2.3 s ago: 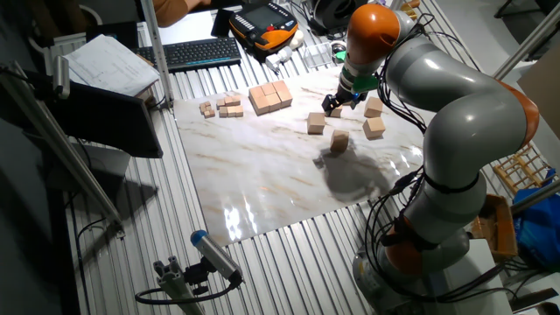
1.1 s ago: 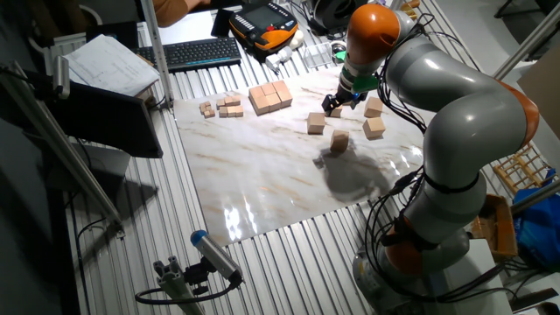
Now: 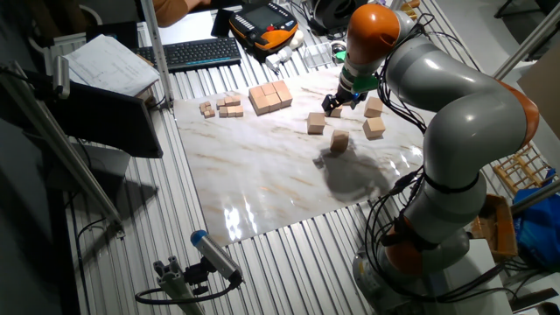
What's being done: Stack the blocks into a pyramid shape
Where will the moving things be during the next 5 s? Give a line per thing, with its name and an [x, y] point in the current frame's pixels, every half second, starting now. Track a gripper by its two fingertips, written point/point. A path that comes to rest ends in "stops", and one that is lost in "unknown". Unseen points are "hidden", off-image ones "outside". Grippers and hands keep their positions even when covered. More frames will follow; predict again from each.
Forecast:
gripper: [328, 114]/[350, 109] [328, 114]/[350, 109] [328, 114]/[350, 109] [331, 115]/[346, 110] [336, 115]/[341, 112] stops

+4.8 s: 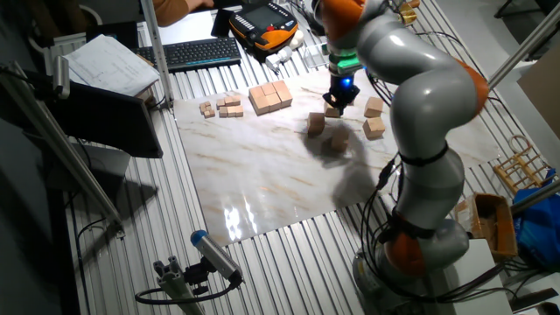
gripper: [339, 114]/[339, 114] [339, 114]/[339, 114] [346, 109]/[346, 109] [357, 109]/[357, 109] [369, 112]/[369, 112] [369, 112]/[369, 112] [369, 113]/[369, 113] [370, 114]/[370, 114] [372, 119]/[372, 119] [373, 125]/[373, 125] [373, 129]/[373, 129]

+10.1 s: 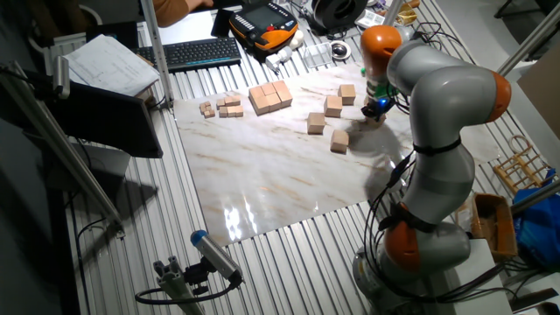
gripper: [375, 121]/[375, 121] [368, 121]/[368, 121] [367, 119]/[367, 119] [368, 118]/[368, 118] [365, 119]/[365, 119] [367, 126]/[367, 126] [372, 126]/[372, 126] [373, 122]/[373, 122] [371, 122]/[371, 122] [363, 123]/[363, 123] [349, 127]/[356, 127]

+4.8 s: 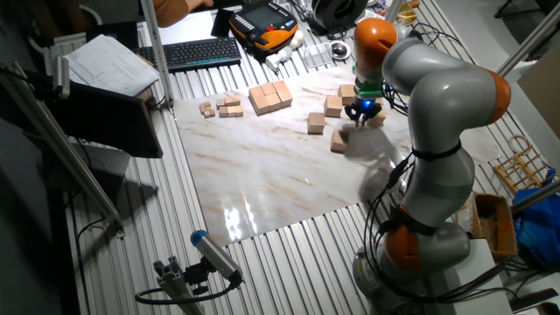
wooden cube: [339, 141] [339, 141] [339, 141] [339, 141] [339, 141] [339, 141] [339, 141] [342, 141] [347, 141] [359, 138] [364, 135]
gripper: [355, 125]/[359, 125] [343, 128]/[355, 129] [342, 130]/[354, 130] [340, 129]/[357, 129] [337, 130]/[354, 130] [332, 132]/[349, 133] [331, 136]/[348, 137] [331, 138]/[347, 139] [341, 138]/[354, 136] [351, 135]/[365, 132] [357, 132]/[370, 129]

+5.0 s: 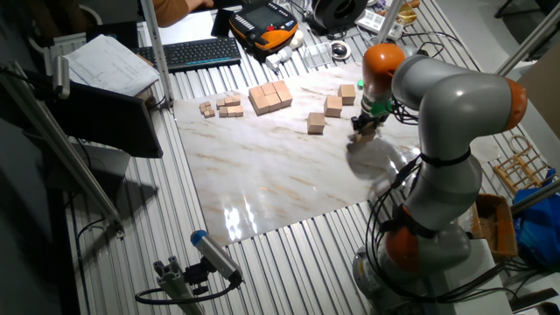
wooden cube: [364, 135] [371, 132] [376, 129] [377, 127] stops
gripper: [357, 132]/[370, 129] [364, 129]/[377, 126] [369, 128]/[382, 125] [370, 126]/[383, 123] [371, 124]/[384, 121] [371, 125]/[384, 121] [371, 125]/[384, 121] [368, 124]/[385, 120] [361, 117]/[382, 113] [348, 111]/[369, 108] [337, 113]/[354, 112]

